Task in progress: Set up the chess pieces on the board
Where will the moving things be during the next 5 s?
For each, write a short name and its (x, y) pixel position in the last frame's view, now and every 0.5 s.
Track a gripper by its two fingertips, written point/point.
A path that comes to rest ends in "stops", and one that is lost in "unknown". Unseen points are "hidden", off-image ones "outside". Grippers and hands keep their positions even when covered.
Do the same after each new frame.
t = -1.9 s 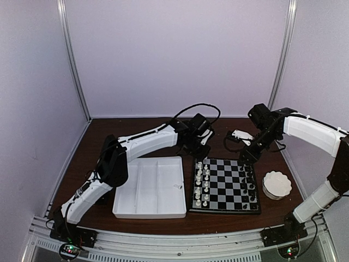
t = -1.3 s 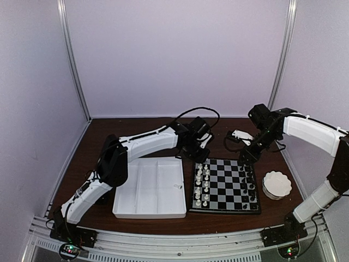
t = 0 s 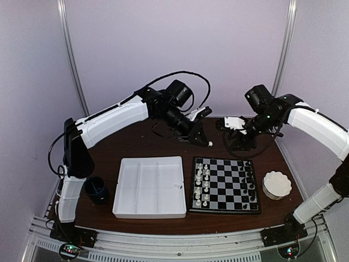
white chess pawn: (210, 143) (211, 147) (212, 150) (210, 149) (211, 142) (209, 139) (209, 137) hidden hidden (209, 153) (207, 156)
robot's left gripper: (207, 146)/(207, 146) (209, 151)/(209, 150) (209, 152)/(210, 152) (208, 152)/(209, 151) (196, 140)/(201, 140) (203, 132)/(208, 134) (205, 132)/(209, 134) (206, 133)/(210, 135) (210, 133)/(211, 134) (211, 147)/(211, 147) (207, 154)/(207, 155)
robot's right gripper: (228, 150)/(228, 140) (216, 158)/(214, 147) (213, 154)/(212, 149) (212, 153)/(211, 149) (213, 146)/(213, 144) (209, 144)/(209, 143) (209, 142)/(209, 141) (209, 141)/(210, 140) (210, 140)/(210, 138) (238, 149)/(241, 145) (239, 154)/(243, 148)

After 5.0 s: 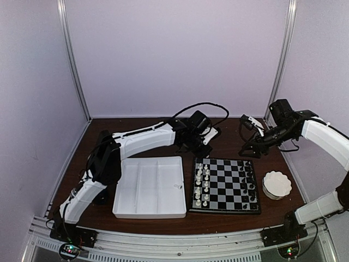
robot's left gripper: (207, 154)/(207, 155) (205, 158)/(206, 159) (206, 159)/(207, 160) (204, 157)/(208, 161) (181, 140)/(186, 144) (149, 161)/(156, 163) (123, 146)/(131, 147) (120, 150)/(128, 150) (120, 151)/(128, 152) (120, 151)/(128, 152) (126, 150)/(136, 150)
robot's right gripper: (239, 154)/(243, 148) (239, 155)/(242, 150) (239, 156)/(242, 151) (238, 157)/(241, 151) (237, 159)/(240, 153) (209, 172)/(209, 164) (177, 190)/(177, 182) (180, 188)/(180, 181) (181, 190)/(182, 184) (183, 189)/(183, 185) (176, 174)/(177, 171)

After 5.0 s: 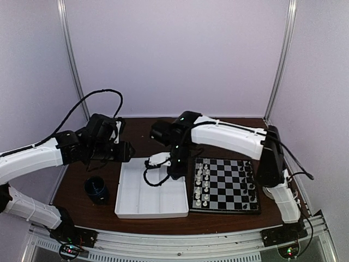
white chess rook: hidden (173, 154) (172, 152) hidden (180, 144) (192, 144) (199, 152) (201, 158) stops
robot's left gripper: (125, 151)/(134, 151) (159, 145)/(164, 141) (167, 148)/(171, 144) (171, 152)/(173, 148) (174, 146)/(175, 146) (190, 135)/(192, 136) (201, 152)/(202, 153) (201, 155)/(202, 156) (200, 157)/(202, 158) (200, 157)/(203, 159) (196, 153)/(201, 158)
robot's right gripper: (177, 177)/(177, 175) (176, 159)/(177, 156) (175, 157)/(176, 154) (174, 155)/(175, 152) (177, 155)/(178, 149) (231, 154)/(236, 145) (238, 165)/(244, 154) (238, 165)/(244, 154) (237, 166)/(243, 155) (237, 166)/(243, 155) (237, 162)/(245, 149)

